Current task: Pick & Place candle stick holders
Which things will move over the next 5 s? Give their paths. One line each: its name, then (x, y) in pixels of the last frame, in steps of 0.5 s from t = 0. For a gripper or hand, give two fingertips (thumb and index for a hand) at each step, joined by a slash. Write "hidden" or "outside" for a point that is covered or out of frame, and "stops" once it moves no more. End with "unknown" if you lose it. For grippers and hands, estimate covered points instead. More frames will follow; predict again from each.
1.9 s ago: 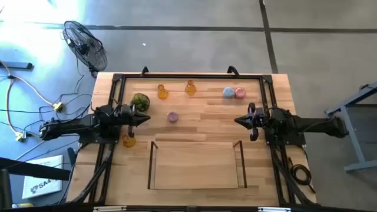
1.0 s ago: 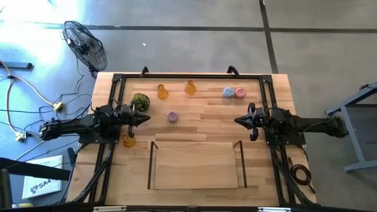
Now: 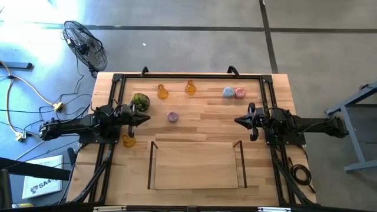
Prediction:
robot's left gripper: (151, 118)/(151, 118) (151, 118)/(151, 119) (150, 115)/(151, 117) (144, 100)/(145, 108) (146, 84)/(150, 95) (148, 62)/(152, 72) (152, 67)/(158, 72) (156, 82)/(160, 88) (160, 83)/(164, 89) (162, 87)/(167, 92) (160, 87)/(167, 92)
robot's right gripper: (234, 120)/(234, 120) (235, 120)/(235, 120) (235, 120)/(235, 116) (236, 116)/(237, 107) (237, 113)/(238, 104) (236, 118)/(237, 109) stops

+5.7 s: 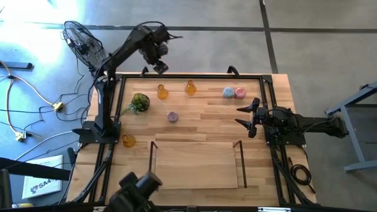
human hand: outside (113, 199)/(112, 193) (117, 191)/(116, 182) (123, 183)/(122, 173) (125, 179)/(123, 170) (127, 190)/(122, 182) (130, 206)/(125, 195) outside outside outside outside
robot's left gripper: (153, 65)/(159, 71) (158, 68)/(159, 75) (155, 64)/(154, 71) (152, 74)/(149, 80) (153, 71)/(150, 77) (143, 59)/(141, 67) (169, 65)/(173, 73) (166, 73)/(172, 78) (167, 76)/(174, 79) (188, 71)/(193, 76) (186, 77)/(192, 82)

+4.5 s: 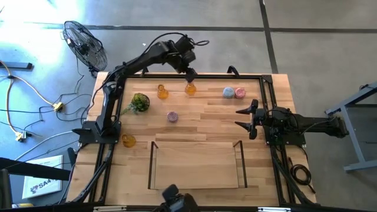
amber glass candlestick holder: (190, 88) (190, 88) (190, 88) (190, 88) (191, 88) (192, 90) (193, 90) (195, 99) (195, 121) (189, 141) (182, 158)
robot's left gripper: (188, 71)/(193, 76) (186, 77)/(192, 82) (188, 79)/(193, 83) (188, 84)/(194, 88) (190, 83)/(195, 88) (192, 85)/(195, 88) (194, 85)/(196, 88) (196, 91)/(197, 94) (199, 120)/(199, 124) (191, 142)/(192, 148) (185, 155)/(188, 162)
robot's right gripper: (235, 122)/(235, 112) (234, 122)/(235, 113) (234, 123)/(235, 113) (234, 124)/(234, 114) (234, 124)/(234, 115) (234, 124)/(234, 115) (234, 125)/(234, 116) (234, 125)/(234, 116) (234, 126)/(234, 116) (234, 127)/(234, 117) (237, 131)/(235, 120)

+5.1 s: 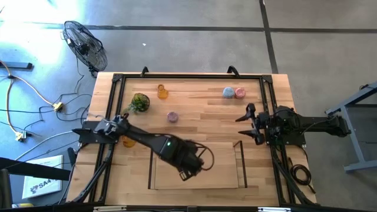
robot's left gripper: (180, 155)/(183, 162) (175, 157)/(180, 162) (173, 160)/(178, 165) (173, 156)/(180, 162) (175, 155)/(181, 162) (176, 115)/(182, 124) (147, 63)/(149, 65) (142, 62)/(143, 62) (149, 67)/(149, 67) (156, 76)/(156, 76) (158, 79)/(158, 79)
robot's right gripper: (238, 132)/(235, 122) (239, 135)/(236, 125) (241, 137)/(236, 127) (241, 138)/(236, 128) (241, 138)/(236, 128) (244, 134)/(239, 123) (237, 127)/(234, 117) (234, 125)/(233, 115) (233, 121)/(233, 112) stops

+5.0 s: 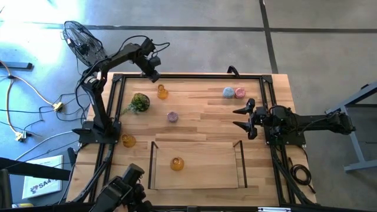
amber glass candlestick holder: (162, 92) (162, 92) (165, 97) (169, 101) (172, 103) stops
robot's left gripper: (157, 79)/(157, 79) (159, 85)/(159, 85) (163, 91)/(163, 91) (166, 99)/(166, 99) (168, 105)/(168, 105) (171, 103)/(171, 103) (174, 105)/(174, 105) (173, 95)/(174, 98) (174, 92)/(176, 102) (169, 88)/(176, 98) (167, 94)/(174, 103)

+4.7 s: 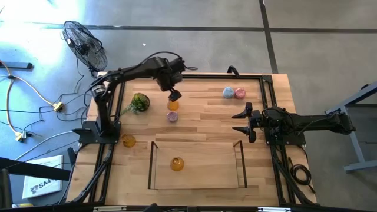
amber glass candlestick holder: (173, 104) (173, 104) (173, 104) (173, 104) (173, 103) (175, 100) (197, 103) (199, 132) (195, 150) (193, 163) (193, 167)
robot's left gripper: (168, 91)/(175, 99) (169, 96)/(175, 105) (170, 97)/(175, 106) (172, 98)/(176, 107) (172, 99)/(174, 103) (174, 96)/(176, 100) (195, 98)/(195, 100) (198, 126)/(196, 130) (191, 145)/(189, 151) (192, 160)/(190, 165) (193, 162)/(192, 168)
robot's right gripper: (232, 128)/(231, 118) (232, 128)/(231, 118) (232, 128)/(231, 118) (232, 129)/(231, 119) (232, 129)/(231, 119) (232, 129)/(231, 119) (232, 129)/(231, 119) (232, 131)/(231, 121) (232, 130)/(231, 120) (233, 131)/(231, 121) (234, 136)/(232, 125)

